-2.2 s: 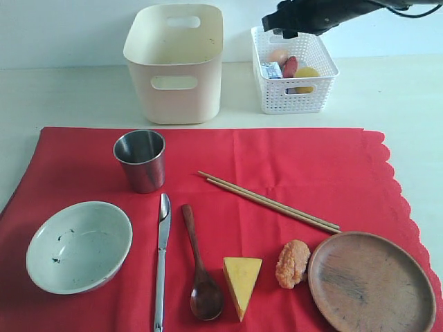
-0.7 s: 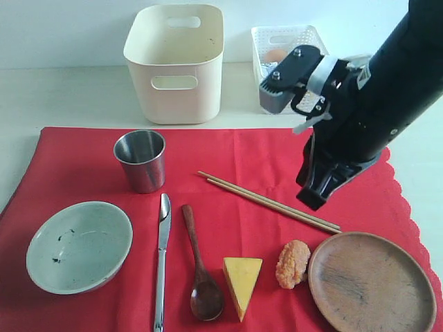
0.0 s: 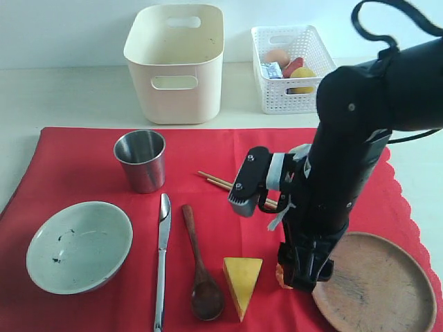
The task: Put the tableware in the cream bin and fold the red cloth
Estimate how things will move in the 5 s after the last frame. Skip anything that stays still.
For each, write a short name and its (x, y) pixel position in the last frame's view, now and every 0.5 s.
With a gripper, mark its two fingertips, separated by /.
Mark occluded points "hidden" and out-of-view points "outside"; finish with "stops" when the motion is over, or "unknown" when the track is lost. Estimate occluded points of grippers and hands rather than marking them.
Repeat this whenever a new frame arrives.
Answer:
orange fried chicken piece: (293, 264) (286, 264) (287, 261) (288, 258) (290, 218) (291, 141) (289, 93) (286, 70) (282, 47) (299, 86) (300, 89)
robot's right gripper: (290, 281)/(301, 234) (286, 285)/(295, 238) (279, 283)/(289, 237) (295, 288)/(301, 249) (305, 233)/(311, 196) (296, 156)/(309, 124) (286, 71)/(314, 49) (280, 44)/(310, 30) (275, 62)/(304, 52) (274, 61)/(304, 51) (280, 64)/(308, 55)

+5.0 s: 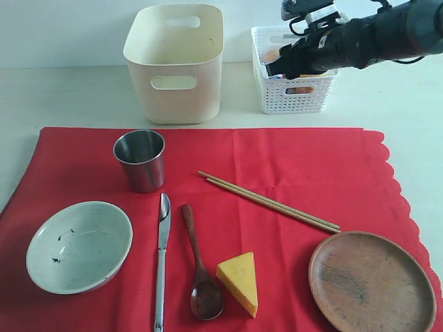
yellow cheese wedge: (241, 281) (241, 281) (241, 281) (241, 281) (241, 281) (242, 282) (242, 284) (246, 271) (248, 221) (266, 158) (300, 99)
robot's right gripper: (280, 64)/(308, 55) (315, 41)/(329, 37) (329, 42)/(329, 42) (331, 125)/(331, 125) (293, 199)/(299, 193) (236, 279)/(262, 232) (230, 298)/(254, 250) (230, 286)/(248, 250) (230, 228)/(249, 194) (245, 164)/(263, 130) (290, 102)/(316, 74)

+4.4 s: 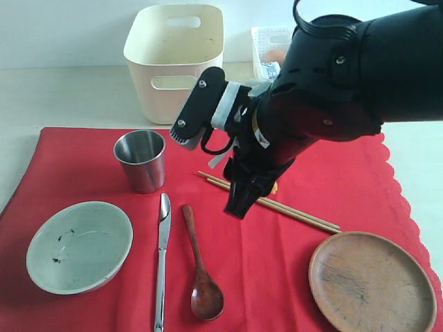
yellow cheese wedge: (257, 174) (291, 115) (317, 62) (288, 52) (289, 56) (291, 65) (290, 70) stops
robot's right gripper: (238, 183)/(255, 148) (281, 120)/(304, 90) (309, 61)/(338, 37) (278, 42)/(305, 29) (279, 49)/(306, 40) (275, 58)/(304, 48) (277, 53)/(316, 40) (328, 32)/(342, 26) (267, 38)/(267, 38) (180, 84)/(184, 81) (145, 133)/(171, 118)

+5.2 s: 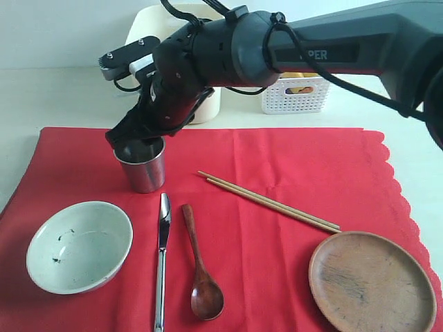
steel cup: (141, 160) (141, 160) (141, 160) (143, 163) (141, 122) (162, 64) (186, 15) (186, 48) (186, 60) stops
robot's right gripper: (143, 137)/(167, 124) (151, 137)/(164, 131) (153, 143)/(166, 136) (159, 148)/(163, 146) (156, 106)/(158, 104) (179, 50)/(181, 49) (204, 4)/(207, 3) (204, 35)/(207, 34) (199, 31)/(231, 25) (260, 20)/(261, 20) (279, 83)/(279, 83)

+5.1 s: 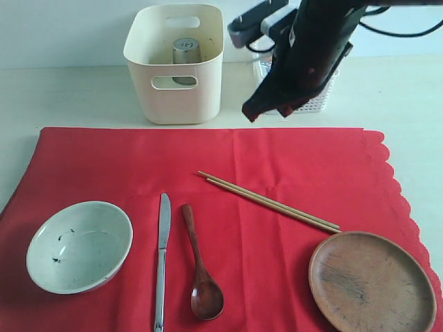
pair of wooden chopsticks: (271, 203) (271, 203) (271, 203) (271, 202) (272, 201) (268, 170) (252, 94) (233, 33) (203, 33) (195, 43) (201, 58)
robot's right gripper: (282, 107)/(282, 107) (255, 169)/(255, 169) (248, 188)/(258, 177) (251, 209)/(263, 194) (256, 203)/(261, 196) (247, 167)/(252, 160) (217, 56)/(225, 49) outside outside outside outside

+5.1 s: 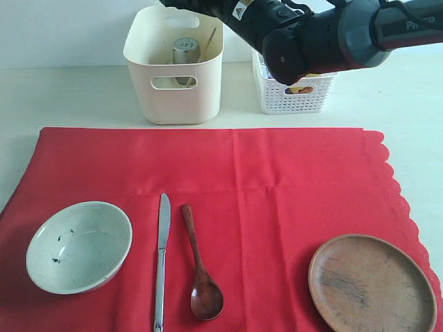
robot's right gripper: outside outside outside (171, 31)/(171, 30) (182, 49)/(182, 49) (213, 76)/(213, 76) (233, 106)/(233, 106) (228, 112)/(228, 111) (189, 151)/(189, 150) (189, 186)/(189, 186) (174, 231)/(195, 212)

